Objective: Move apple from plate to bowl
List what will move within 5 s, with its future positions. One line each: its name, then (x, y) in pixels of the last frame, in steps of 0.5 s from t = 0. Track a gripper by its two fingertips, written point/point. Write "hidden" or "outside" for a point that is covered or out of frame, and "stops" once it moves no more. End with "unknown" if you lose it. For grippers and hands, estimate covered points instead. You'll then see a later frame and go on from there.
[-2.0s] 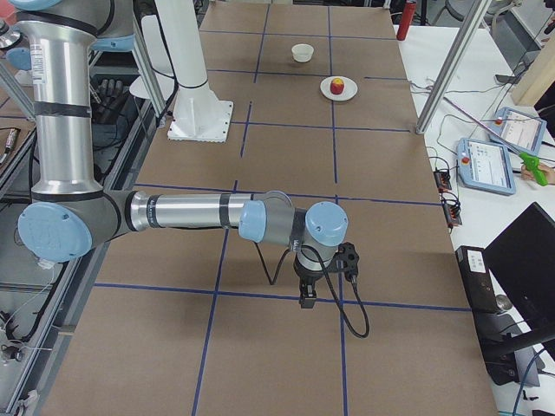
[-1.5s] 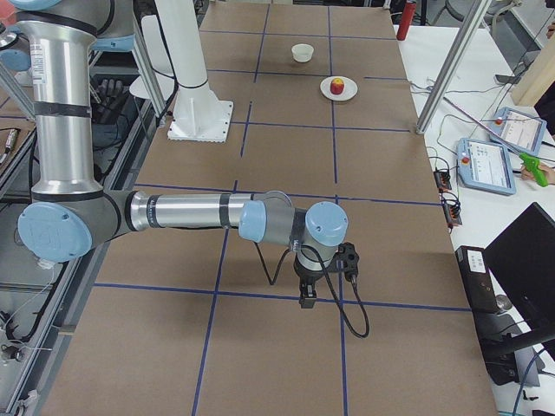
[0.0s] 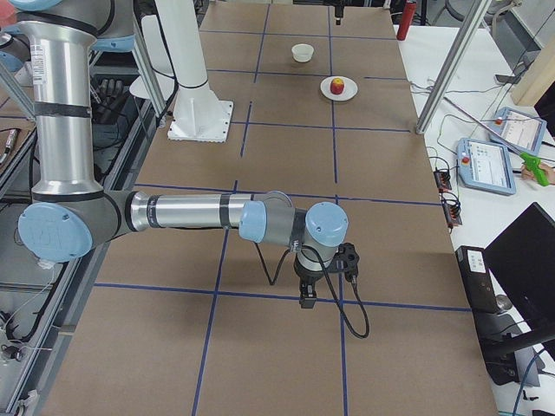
red and yellow apple: (336, 86) (336, 86) (336, 86) (336, 86) (336, 86) (336, 86) (336, 85) (336, 66) (329, 49) (315, 41) (309, 42)
right gripper: (338, 25)/(338, 20) (339, 47)/(339, 41) (339, 69)/(339, 62) (340, 85)/(339, 78) (339, 87)/(338, 80) (338, 89)/(337, 82) (336, 90)/(336, 84) (335, 70)/(335, 64) (327, 54)/(327, 48) (312, 46)/(312, 40) (307, 47)/(308, 41)

